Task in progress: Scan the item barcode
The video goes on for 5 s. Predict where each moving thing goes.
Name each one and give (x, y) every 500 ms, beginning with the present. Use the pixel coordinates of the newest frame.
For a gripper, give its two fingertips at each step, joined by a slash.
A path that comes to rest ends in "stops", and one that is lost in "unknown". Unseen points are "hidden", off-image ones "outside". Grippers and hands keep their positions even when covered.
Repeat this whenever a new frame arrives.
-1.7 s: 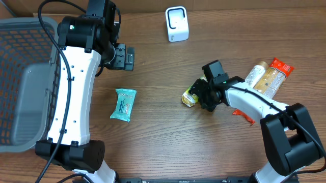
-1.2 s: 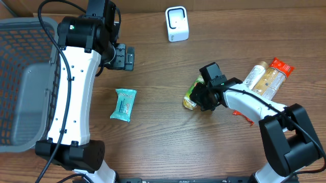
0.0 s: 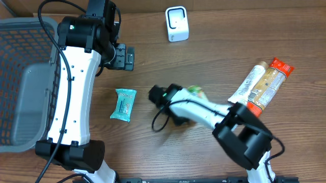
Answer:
green snack pouch: (195, 101) (194, 102) (193, 104) (192, 105) (181, 102) (195, 68) (194, 65) (185, 25) (176, 7) (181, 11) (190, 9)
robot's right gripper: (187, 117)/(198, 111) (177, 117)/(194, 109) (189, 109)/(207, 105) (194, 117)/(199, 116) (184, 113)/(185, 113) (196, 84)/(196, 84) (194, 79)/(195, 79) (189, 35)/(190, 35) (188, 20)/(188, 20) (192, 18)/(192, 18) (200, 17)/(200, 16)

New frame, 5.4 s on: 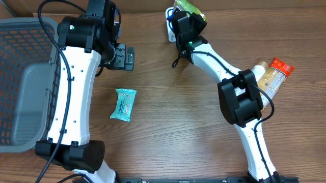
green snack pouch: (190, 11) (184, 20) (209, 38) (234, 55) (259, 73) stops
white tube with gold cap: (249, 84) (249, 84) (252, 86) (256, 88) (259, 90) (267, 98) (270, 101) stops
pasta packet with red ends: (264, 91) (264, 91) (268, 94) (272, 98) (275, 101) (282, 109) (284, 112) stops
robot's left gripper: (100, 64)/(130, 65) (100, 64)/(130, 65) (100, 64)/(130, 65) (100, 64)/(130, 65) (100, 64)/(130, 65) (100, 64)/(130, 65) (102, 59)/(131, 60) (79, 54)/(112, 52) (70, 54)/(106, 52) stops
robot's right gripper: (199, 19)/(199, 18) (194, 31)/(195, 31) (230, 39)/(231, 39) (238, 74)/(238, 74) (253, 81)/(256, 85) (252, 70)/(269, 87) (187, 70)/(206, 74) (137, 95)/(156, 94) (123, 102)/(137, 101) (123, 105)/(131, 104) (137, 106)/(137, 106)

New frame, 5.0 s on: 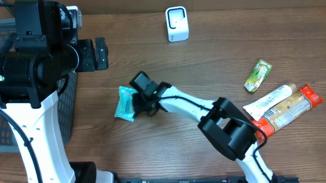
teal wipes packet: (127, 104) (128, 104) (128, 104) (126, 108) (123, 113) (136, 112) (177, 95) (187, 85) (190, 85) stops
robot's right gripper: (137, 106)/(137, 106) (148, 85)/(161, 82) (120, 98)/(141, 92) (123, 97)/(144, 93) (118, 107)/(131, 101) (131, 106)/(132, 106) (185, 78)/(186, 78) (192, 75)/(194, 73) (178, 95)/(197, 83) (183, 87)/(199, 78) (181, 91)/(192, 84)

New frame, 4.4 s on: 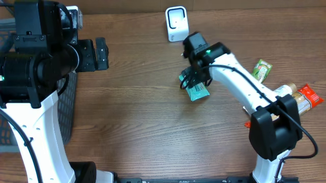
teal wipes packet: (194, 86) (192, 86) (189, 86) (191, 94) (170, 102) (162, 106) (162, 108) (161, 109) (159, 110) hidden hidden
robot's right gripper: (188, 83)/(205, 74) (181, 92)/(193, 85) (186, 89)/(193, 84) (192, 94)/(193, 94) (157, 101)/(158, 101) (160, 109)/(166, 109) (169, 101)/(187, 102) (155, 108)/(175, 96) (144, 107)/(156, 96) (147, 110)/(154, 102) (156, 108)/(156, 107)

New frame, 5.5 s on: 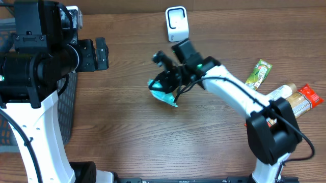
teal wipes packet: (162, 93) (166, 100) (170, 104) (173, 104) (172, 104) (168, 104) (164, 105) (161, 107) (174, 108) (201, 90) (200, 92)
robot's right gripper: (150, 88)/(151, 88) (155, 101)/(157, 101) (161, 99)/(166, 98) (165, 99)/(168, 99) (165, 91)/(167, 91) (172, 92)/(176, 92) (174, 99)/(185, 98) (163, 102)/(168, 101) (174, 106)/(174, 106) (212, 87)/(212, 87) (201, 95)/(205, 92)

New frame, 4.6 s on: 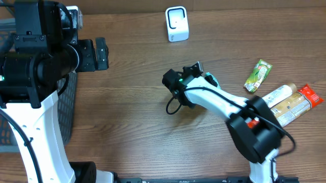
teal wipes packet: (207, 85) (198, 93) (188, 101) (193, 104) (196, 104) (197, 106) (197, 107) (191, 100) (186, 92) (184, 90) (179, 91)
robot's right gripper: (215, 86)/(216, 86) (193, 104)/(199, 98) (174, 118)/(185, 109) (194, 94)/(199, 93) (187, 102)/(195, 100) (179, 107)/(197, 103) (198, 107)/(214, 109) (196, 110)/(205, 111) (190, 89)/(199, 87) (202, 87)/(211, 89) (190, 90)/(196, 92)

